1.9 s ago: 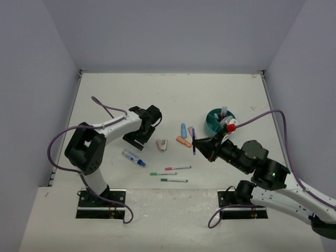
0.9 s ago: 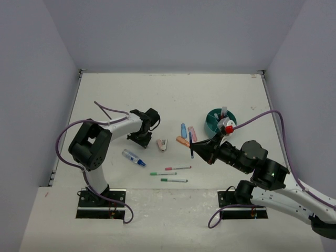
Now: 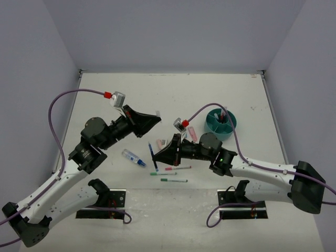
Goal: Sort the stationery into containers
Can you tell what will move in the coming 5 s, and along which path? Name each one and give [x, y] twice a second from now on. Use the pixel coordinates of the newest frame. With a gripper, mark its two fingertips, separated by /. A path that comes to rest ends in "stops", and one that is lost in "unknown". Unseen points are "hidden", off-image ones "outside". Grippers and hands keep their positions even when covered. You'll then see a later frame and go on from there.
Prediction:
blue pen: [153, 156] [160, 146] [162, 144] [165, 143] [164, 139] [163, 136] [161, 136] [162, 136] [162, 138] [169, 137] [169, 143]
clear pen cap: [158, 115] [160, 121] [162, 123] [164, 125] [163, 122] [161, 120] [160, 122] [157, 122] [161, 126] [169, 125] [168, 132]
robot's left gripper: [159, 117]/[159, 117] [161, 122]/[161, 123] [162, 124]/[163, 125] [164, 126]/[164, 127] [164, 124]/[164, 125] [163, 121]/[163, 122] [161, 123]/[162, 125] [161, 128]/[161, 128] [164, 135]/[164, 135] [161, 119]/[166, 135] [161, 116]/[163, 135]
robot's right gripper: [153, 157]/[153, 157] [159, 147]/[159, 146] [162, 145]/[163, 145] [164, 145]/[165, 144] [163, 141]/[163, 141] [163, 135]/[164, 135] [161, 138]/[161, 138] [161, 137]/[161, 136] [154, 143]/[155, 141] [159, 140]/[159, 140] [160, 149]/[160, 148]

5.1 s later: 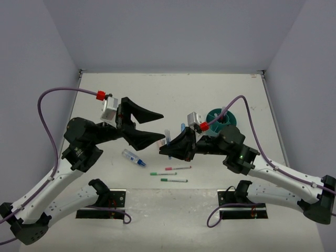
blue pen: [169, 145] [167, 146] [167, 145] [168, 143] [168, 140] [169, 138] [172, 140] [170, 139] [172, 126] [219, 112] hidden
clear pen cap: [167, 134] [166, 136] [166, 136] [167, 133] [168, 130] [169, 127] [171, 129] [167, 127] [175, 116] hidden hidden
robot's left gripper: [162, 116]/[164, 134] [167, 123]/[167, 131] [168, 131]/[168, 131] [170, 127]/[170, 127] [170, 118]/[170, 118] [172, 122]/[172, 122] [175, 127]/[175, 128] [170, 124]/[170, 124] [166, 120]/[178, 135] [126, 125]/[146, 125] [117, 136]/[137, 138]
robot's right gripper: [159, 150]/[159, 149] [159, 151]/[159, 150] [158, 151]/[158, 150] [161, 143]/[161, 142] [163, 135]/[163, 135] [161, 141]/[161, 141] [164, 144]/[165, 143] [163, 143]/[163, 142] [163, 131]/[164, 130] [220, 100]/[221, 100] [229, 104]/[230, 105]

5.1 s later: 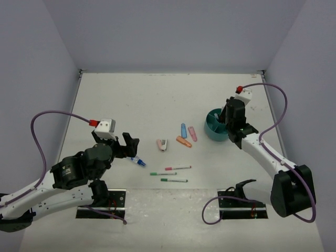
pink mini stapler: [162, 145] [162, 145] [162, 145] [162, 145] [162, 145] [162, 145] [162, 145] [162, 145] hidden [174, 140] [181, 141]
robot's left gripper: [118, 137]/[138, 139] [119, 137]/[139, 140] [121, 138]/[140, 141] [120, 141]/[141, 143] [114, 141]/[135, 142] [116, 141]/[137, 143] [115, 141]/[136, 142] [116, 141]/[137, 143] [124, 140]/[143, 142] [159, 134]/[172, 135] [175, 134]/[182, 135]
robot's right gripper: [227, 107]/[228, 107] [223, 107]/[225, 107] [222, 110]/[229, 112] [200, 124]/[209, 122] [182, 149]/[191, 144] [159, 146]/[175, 139] [159, 147]/[168, 143] [161, 146]/[166, 144] [167, 146]/[172, 143] [170, 142]/[175, 137] [173, 143]/[177, 138]

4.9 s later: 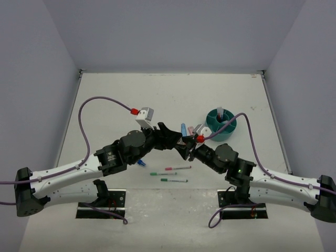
clear pen cap: [219, 111] [219, 111] [219, 111] [220, 111] [223, 111] [228, 113] stops
pink mini stapler: [181, 142] [182, 138] [180, 110] [205, 103] [217, 103] [216, 103] [215, 109] [215, 113] [215, 115] hidden hidden
robot's left gripper: [169, 132]/[181, 133] [180, 132]/[183, 133] [177, 105]/[182, 106] [210, 95]/[213, 97] [218, 99]/[220, 102] [218, 99]/[220, 102] [215, 104]/[218, 106] [213, 104]/[220, 108] [206, 101]/[218, 107] [163, 95]/[181, 93] [130, 135]/[148, 134]
robot's right gripper: [173, 143]/[177, 138] [174, 143]/[181, 136] [190, 145]/[208, 139] [221, 137]/[238, 137] [224, 142]/[239, 140] [222, 143]/[237, 140] [221, 144]/[236, 141] [220, 144]/[235, 141] [217, 145]/[233, 141] [193, 148]/[206, 144] [187, 137]/[194, 133]

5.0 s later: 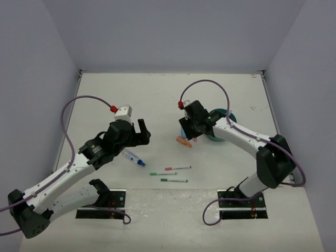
orange highlighter: [184, 142] [184, 142] [182, 141] [172, 139] [176, 133] [188, 123] [201, 115] [208, 117] [209, 123] hidden hidden
robot's left gripper: [131, 135]/[149, 133] [127, 139]/[145, 140] [129, 139]/[146, 142] [143, 132]/[157, 132] [166, 127]/[170, 127] [180, 123]/[180, 123] [202, 104]/[204, 105] [208, 106]/[209, 106] [207, 109]/[217, 110] [169, 111]/[185, 107] [134, 121]/[151, 118]
robot's right gripper: [187, 137]/[195, 133] [186, 144]/[191, 141] [184, 145]/[187, 143] [174, 141]/[176, 139] [172, 143]/[174, 141] [173, 141]/[187, 130] [216, 128]/[236, 129] [220, 132]/[240, 132] [218, 133]/[238, 133] [201, 140]/[220, 137] [180, 132]/[191, 130]

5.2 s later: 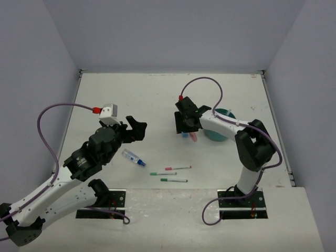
blue highlighter: [184, 130] [184, 131] [182, 136] [183, 134] [189, 133] [198, 127] [208, 121] [210, 122] [211, 125] hidden hidden
robot's left gripper: [127, 125]/[145, 123] [126, 132]/[145, 132] [142, 131]/[159, 131] [172, 127]/[179, 133] [186, 127]/[188, 128] [200, 112]/[200, 112] [205, 114]/[205, 114] [207, 113]/[212, 113] [187, 113]/[203, 110] [143, 118]/[161, 116] [140, 131]/[157, 132]
robot's right gripper: [179, 132]/[189, 131] [181, 131]/[187, 131] [179, 138]/[182, 137] [182, 137]/[185, 135] [185, 137]/[188, 135] [208, 131]/[227, 131] [225, 133]/[241, 135] [217, 135]/[232, 134] [204, 138]/[218, 136] [195, 137]/[202, 136] [194, 136]/[200, 135]

